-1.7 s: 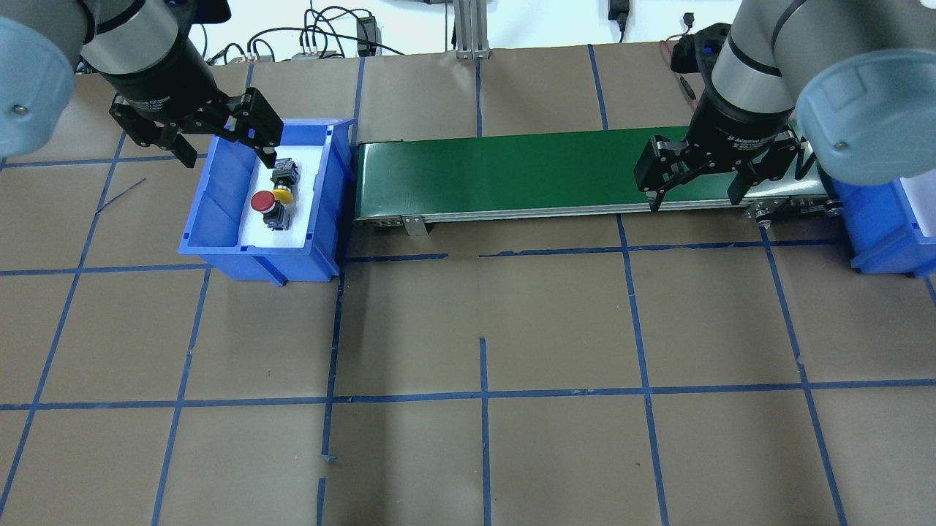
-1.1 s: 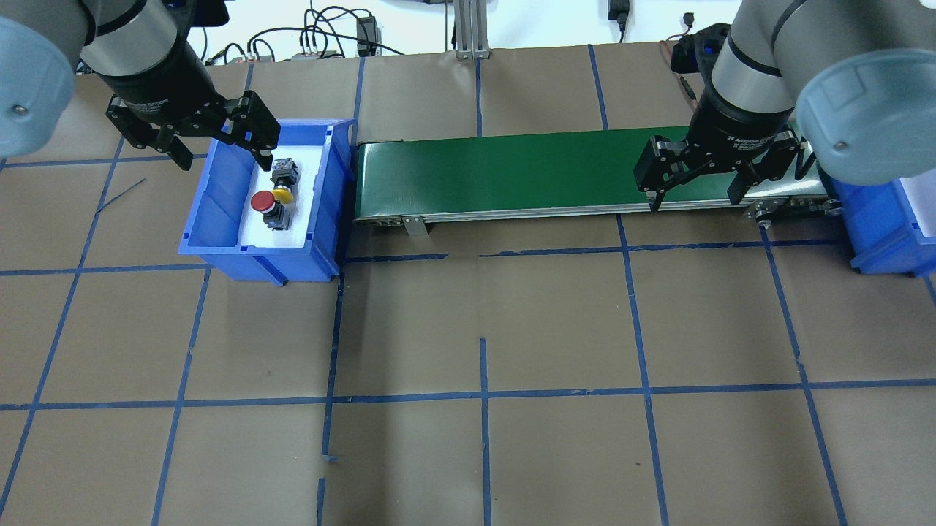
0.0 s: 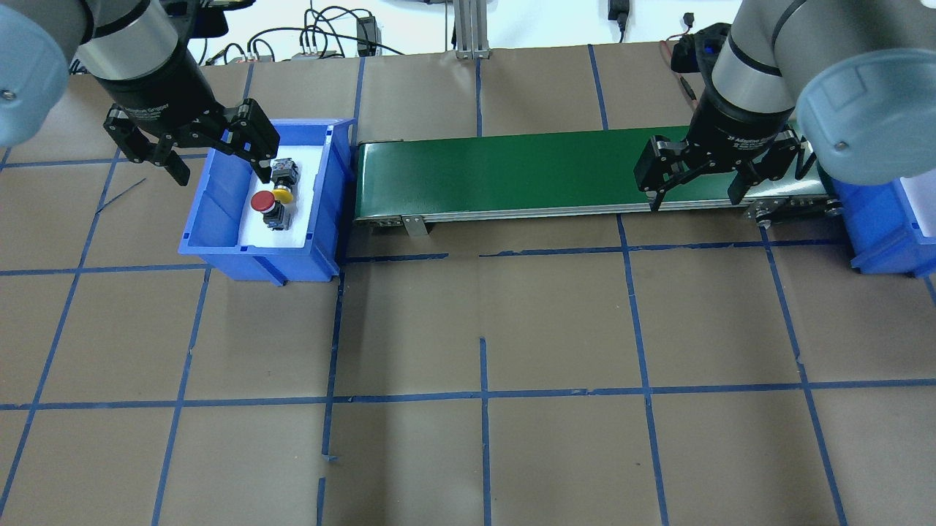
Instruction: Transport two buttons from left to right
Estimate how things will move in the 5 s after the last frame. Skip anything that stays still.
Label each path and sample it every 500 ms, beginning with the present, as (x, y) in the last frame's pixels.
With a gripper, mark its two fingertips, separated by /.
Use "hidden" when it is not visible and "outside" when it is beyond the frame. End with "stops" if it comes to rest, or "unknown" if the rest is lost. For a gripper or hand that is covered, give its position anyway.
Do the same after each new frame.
red push button: (269, 209) (269, 209) (269, 209) (269, 209) (269, 209) (269, 209) (269, 209) (270, 206) (274, 185) (280, 154) (340, 133)
robot's left gripper: (190, 177)/(265, 175) (216, 180)/(285, 176) (237, 165)/(297, 160) (226, 178)/(283, 171) (235, 183)/(289, 176) (244, 193)/(295, 186) (246, 204)/(296, 198) (256, 211)/(291, 207) (257, 192)/(279, 189) (268, 160)/(291, 156) (330, 133)/(354, 130)

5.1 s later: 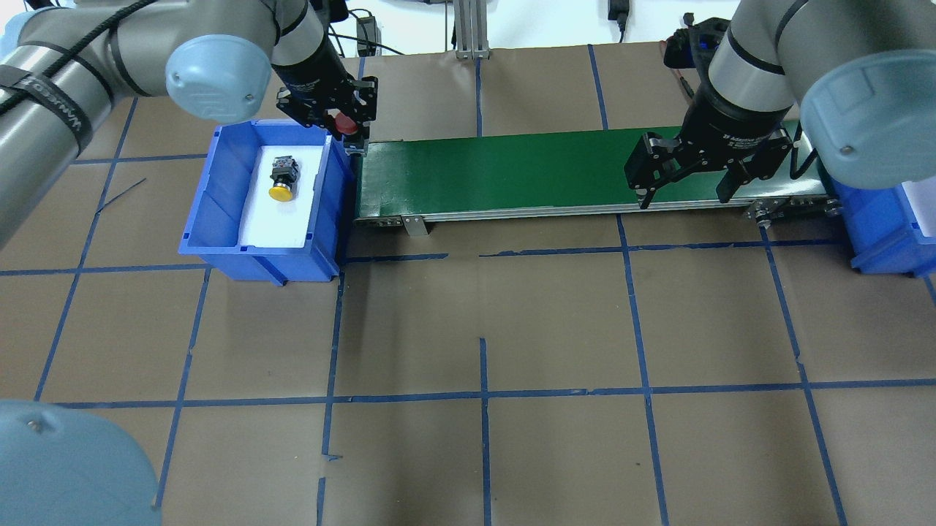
red push button: (350, 134) (371, 150) (379, 159) (386, 161) (394, 162) (403, 162) (410, 161) (417, 161) (425, 161) (433, 160) (441, 159)
robot's left gripper: (341, 135)/(365, 132) (363, 150)/(386, 147) (369, 160)/(391, 156) (375, 164)/(398, 159) (363, 155)/(404, 144) (328, 136)/(384, 122) (277, 134)/(333, 119) (243, 144)/(296, 134) (244, 167)/(294, 158) (252, 187)/(300, 178) (255, 190)/(302, 180)

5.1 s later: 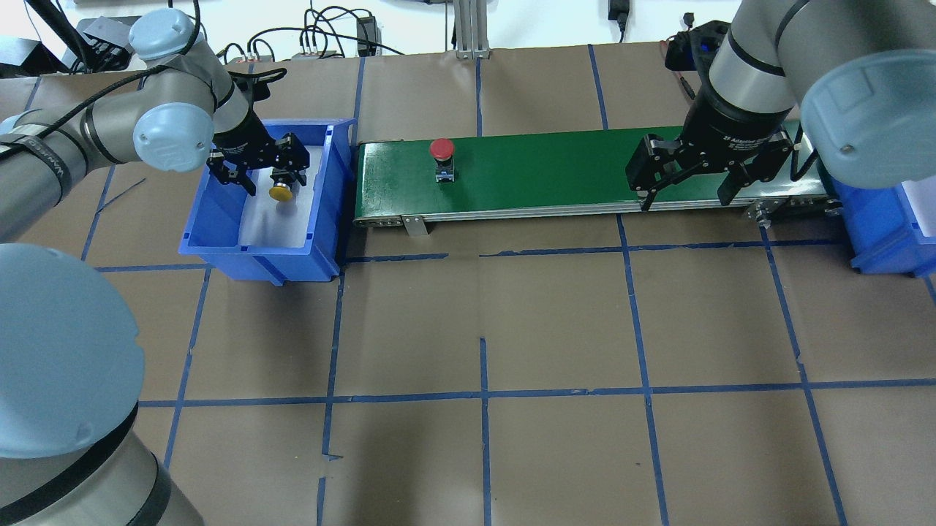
red push button: (443, 159) (453, 159) (462, 159) (469, 159) (474, 159) (486, 158) (494, 158) (502, 157) (509, 156) (518, 156) (526, 156)
yellow push button: (284, 180) (284, 180) (284, 180) (286, 177) (285, 172) (261, 162) (264, 159) (257, 161) (240, 166) (250, 165) (260, 163)
robot's left gripper: (257, 190)/(303, 180) (267, 189)/(310, 180) (272, 191)/(307, 185) (280, 190)/(298, 187) (272, 181)/(291, 178) (251, 176)/(273, 173) (261, 170)/(285, 169) (256, 176)/(282, 174) (230, 182)/(259, 181) (236, 182)/(264, 181) (241, 177)/(270, 177)
robot's right gripper: (645, 206)/(718, 201) (644, 206)/(717, 201) (644, 206)/(717, 201) (644, 206)/(717, 201) (645, 207)/(718, 202) (646, 209)/(719, 205) (646, 209)/(719, 205) (652, 201)/(726, 194) (673, 187)/(748, 177) stops

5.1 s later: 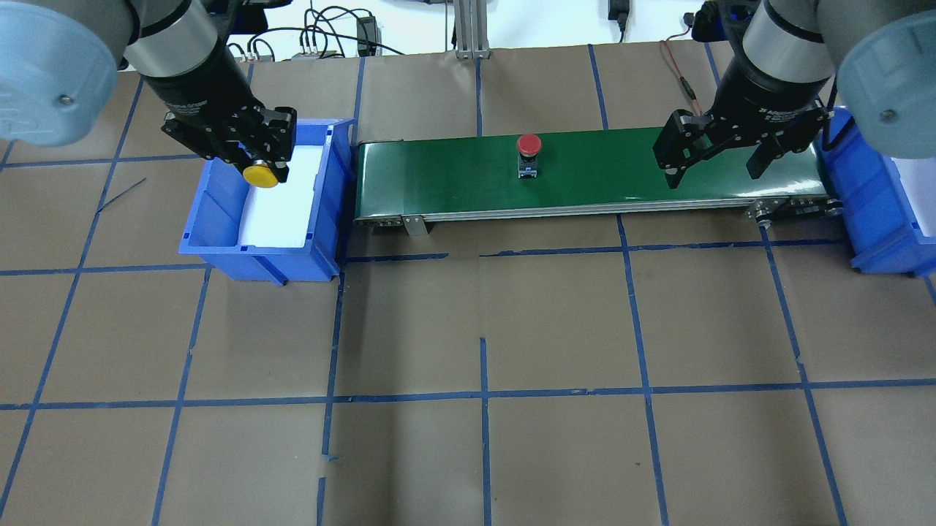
red push button: (528, 156) (536, 155) (544, 155) (552, 154) (559, 153) (567, 153) (574, 153) (582, 153) (591, 152) (599, 152) (609, 152)
yellow push button: (262, 162) (294, 107) (322, 110) (351, 137) (375, 158) (388, 163) (399, 168) (405, 172) (410, 173) (414, 175) (419, 177)
robot's left gripper: (251, 176)/(279, 176) (289, 124)/(317, 125) (319, 121)/(345, 120) (337, 145)/(362, 145) (367, 174)/(391, 173) (379, 170)/(402, 169) (391, 180)/(413, 179) (397, 181)/(418, 180) (398, 183)/(419, 182) (381, 174)/(431, 170) (334, 173)/(393, 172)
robot's right gripper: (672, 183)/(747, 175) (672, 187)/(746, 179) (671, 190)/(745, 182) (670, 191)/(744, 183) (668, 169)/(742, 161) (648, 131)/(719, 124) (607, 137)/(670, 132) (582, 152)/(639, 149) (577, 152)/(631, 150) (576, 139)/(629, 136) (597, 140)/(640, 137)

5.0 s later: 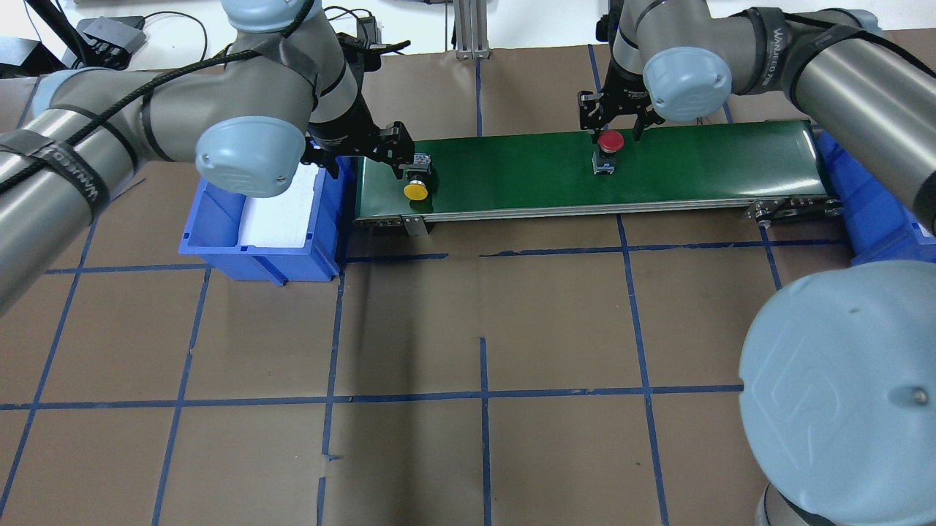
red push button: (607, 152) (630, 153) (701, 130) (848, 124) hidden (935, 168) (930, 185) (930, 195) stops
yellow push button: (418, 177) (426, 177) (433, 177) (441, 176) (450, 175) (457, 175) (463, 174) (473, 174) (481, 174) (489, 173) (498, 172)
robot's left gripper: (341, 171)/(399, 170) (244, 213)/(314, 211) (233, 215)/(307, 212) (230, 201)/(304, 198) (225, 186)/(297, 185) (223, 189)/(295, 188) (217, 190)/(291, 190) (217, 194)/(291, 193) (219, 196)/(293, 195) (228, 199)/(304, 199) (209, 212)/(290, 212)
robot's right gripper: (592, 139)/(639, 136) (626, 146)/(649, 145) (678, 120)/(703, 117) (863, 108)/(892, 102) outside outside (928, 180)/outside (928, 189)/outside (917, 181)/outside (933, 146)/outside (908, 126)/outside

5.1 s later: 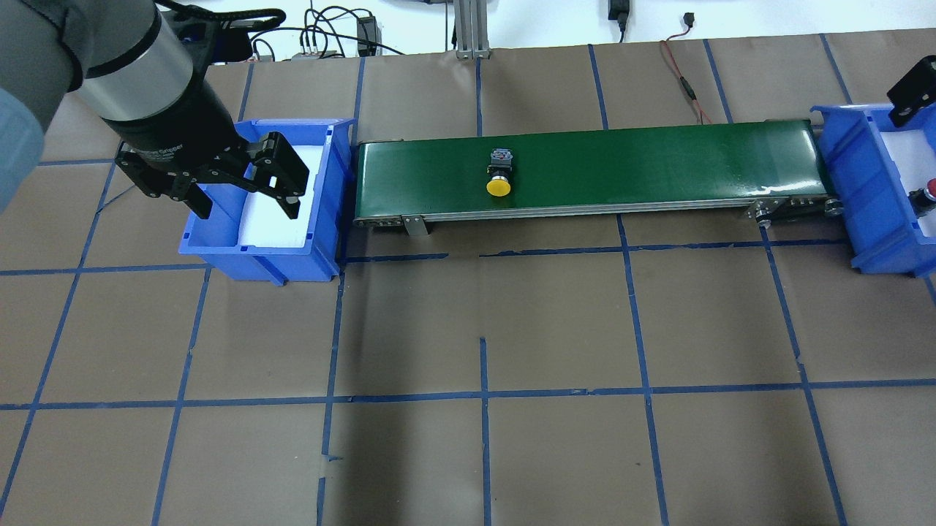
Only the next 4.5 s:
yellow push button: (500, 172) (508, 172) (517, 171) (525, 171) (533, 171) (542, 171) (550, 169) (555, 169) (566, 169) (576, 168)
robot's left gripper: (212, 211)/(293, 211) (204, 199)/(280, 194) (176, 210)/(253, 202) (179, 208)/(255, 201) (170, 203)/(249, 199) (175, 201)/(254, 196) (173, 205)/(252, 200) (179, 206)/(258, 203) (175, 204)/(255, 202) (183, 200)/(261, 196)
robot's right gripper: (896, 121)/outside (777, 120)/(857, 108) (656, 135)/(734, 126) (628, 146)/(703, 139) (627, 149)/(701, 141) (622, 149)/(695, 142) (602, 137)/(667, 136) (588, 138)/(646, 141) (576, 140)/(630, 146) (567, 144)/(619, 152)

